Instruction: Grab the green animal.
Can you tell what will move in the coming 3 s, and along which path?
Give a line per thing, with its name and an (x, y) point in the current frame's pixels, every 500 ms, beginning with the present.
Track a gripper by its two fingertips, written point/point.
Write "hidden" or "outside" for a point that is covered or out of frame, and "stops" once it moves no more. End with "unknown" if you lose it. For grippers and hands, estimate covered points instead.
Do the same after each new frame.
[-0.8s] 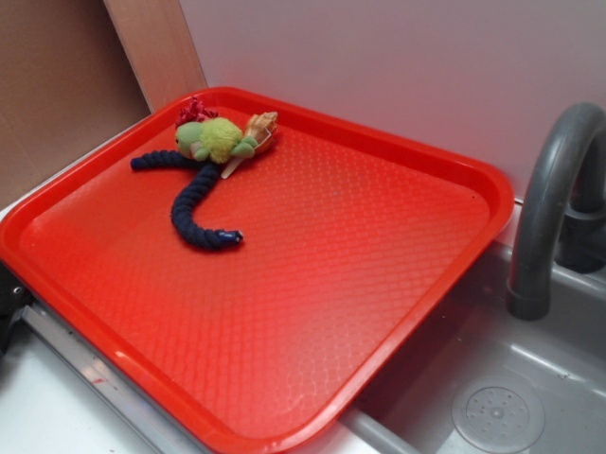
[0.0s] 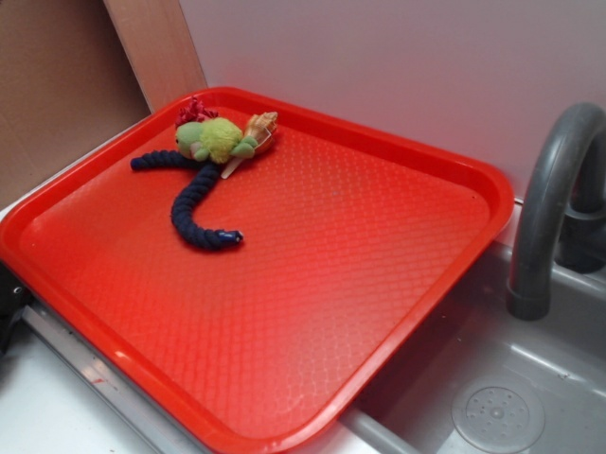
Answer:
green plush turtle: (214, 141) (214, 141) (214, 141) (213, 144) (212, 148) (172, 110) (81, 24)
crumpled red paper: (196, 119) (196, 119) (196, 119) (194, 120) (191, 120) (187, 122) (175, 126)
robot's right gripper: outside (98, 58)/(91, 94) (179, 98)/(177, 134) (240, 118)/(236, 153) (235, 147)/(219, 180) (196, 129)/(198, 153) (102, 36)/(123, 57)

